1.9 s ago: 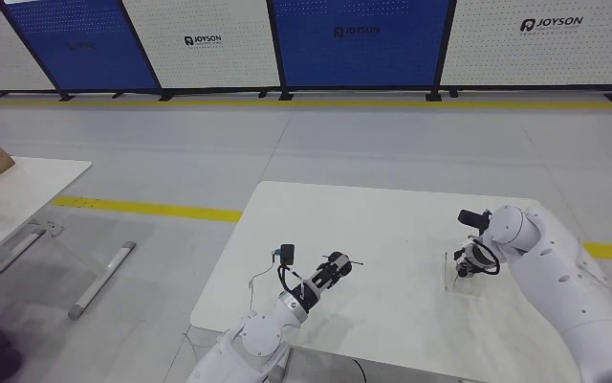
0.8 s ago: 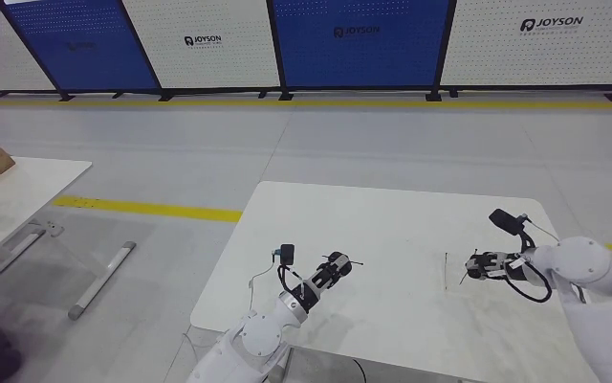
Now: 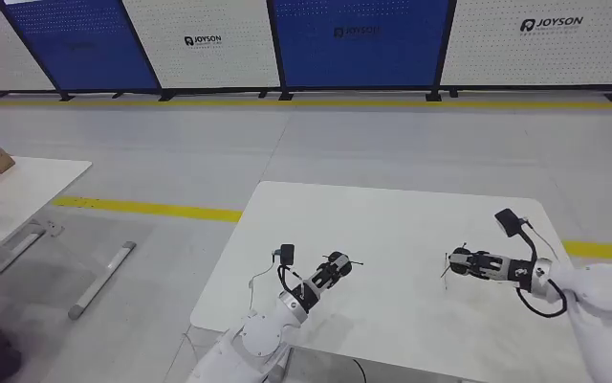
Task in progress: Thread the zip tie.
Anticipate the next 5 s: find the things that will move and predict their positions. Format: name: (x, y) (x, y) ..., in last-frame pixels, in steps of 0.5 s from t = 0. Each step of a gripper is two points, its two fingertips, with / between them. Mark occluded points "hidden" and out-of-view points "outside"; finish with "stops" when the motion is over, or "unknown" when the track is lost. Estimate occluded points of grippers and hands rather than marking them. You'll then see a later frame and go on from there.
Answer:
black zip tie: (342, 259) (342, 259) (342, 259) (342, 259) (342, 259) (342, 259) (344, 253) (345, 246) (348, 244) (352, 242) (355, 241)
black zip tie: (453, 260) (437, 245) (437, 237) (437, 237) (437, 237) (439, 235) (436, 234) (434, 233) (424, 232) (412, 231) (405, 231)
robot's left gripper: (347, 254)/(347, 254) (347, 254)/(347, 254) (347, 254)/(347, 254) (347, 254)/(347, 254) (347, 254)/(347, 254) (347, 254)/(347, 254) (347, 253)/(348, 253) (350, 240)/(350, 239) (349, 237)/(349, 237) (351, 233)/(351, 232) (359, 236)/(360, 236)
robot's right gripper: (447, 258)/(447, 258) (432, 242)/(432, 242) (432, 233)/(432, 233) (432, 233)/(432, 233) (432, 233)/(432, 233) (434, 231)/(435, 231) (433, 227)/(433, 227) (432, 227)/(433, 227) (407, 231)/(407, 231) (407, 231)/(407, 232) (402, 225)/(402, 225)

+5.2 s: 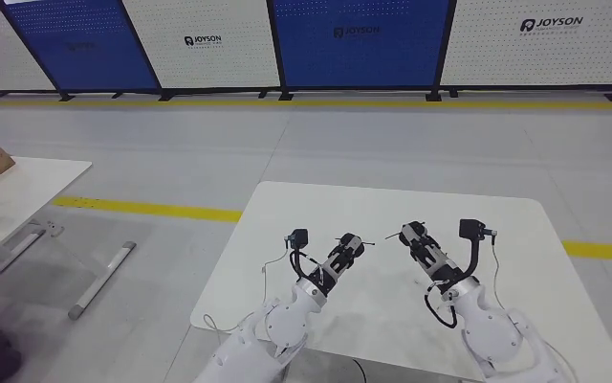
black zip tie: (405, 231) (404, 237) (400, 237) (396, 237) (392, 237) stops
robot's right gripper: (402, 225)/(402, 225) (401, 232)/(402, 232) (395, 232)/(396, 232) (394, 231)/(395, 231) (390, 233)/(390, 233) (393, 232)/(393, 232) (387, 233)/(387, 233) stops

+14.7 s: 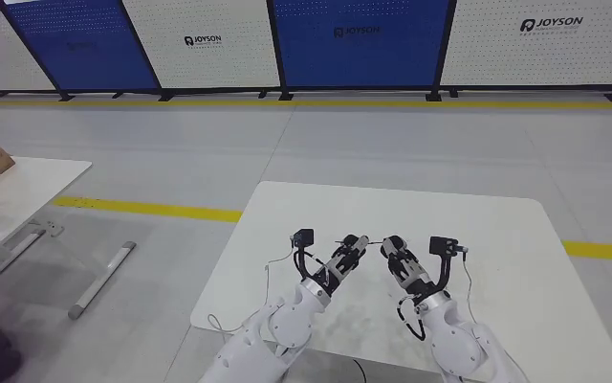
black zip tie: (386, 242) (386, 241) (386, 240) (385, 238) (381, 231) (381, 228) (386, 230) (388, 234) (390, 237) stops
robot's left gripper: (361, 238)/(367, 236) (347, 244)/(369, 235) (357, 237)/(365, 234) (358, 233)/(358, 233) (356, 229)/(356, 228) (357, 226)/(357, 226) (361, 229)/(361, 229) (364, 234)/(364, 234) (366, 236)/(366, 236) stops
robot's right gripper: (383, 239)/(383, 239) (386, 237)/(386, 237) (385, 236)/(386, 237) (381, 236)/(384, 237) (380, 247)/(415, 253) (372, 252)/(410, 251) (368, 246)/(402, 248) (371, 243)/(378, 243) (367, 244)/(378, 243) (372, 244)/(374, 243) (374, 246)/(375, 246)

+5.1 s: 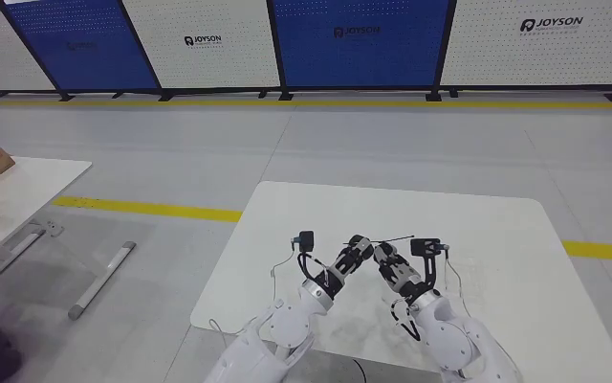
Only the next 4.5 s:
black zip tie: (362, 242) (361, 243) (362, 245) (363, 244) (363, 244) (363, 244) (364, 244) (353, 239) (339, 235) (328, 235)
black zip tie: (393, 239) (392, 240) (394, 242) (395, 242) (390, 243) (381, 244) (375, 245) (361, 238) (345, 233) (334, 233)
robot's left gripper: (368, 237)/(369, 237) (367, 238)/(367, 238) (369, 240)/(369, 240) (369, 239)/(370, 239) (371, 238)/(371, 238) (372, 238)/(372, 238) (374, 238)/(374, 238) (363, 231)/(363, 231) (334, 226)/(334, 226) (334, 227)/(334, 227)
robot's right gripper: (374, 247)/(375, 247) (367, 248)/(380, 247) (375, 245)/(377, 244) (371, 244)/(379, 243) (375, 244)/(376, 244) (372, 247)/(373, 247) (376, 246)/(377, 246) (381, 236)/(391, 238) (452, 234)/(462, 248) (457, 232)/(464, 247)

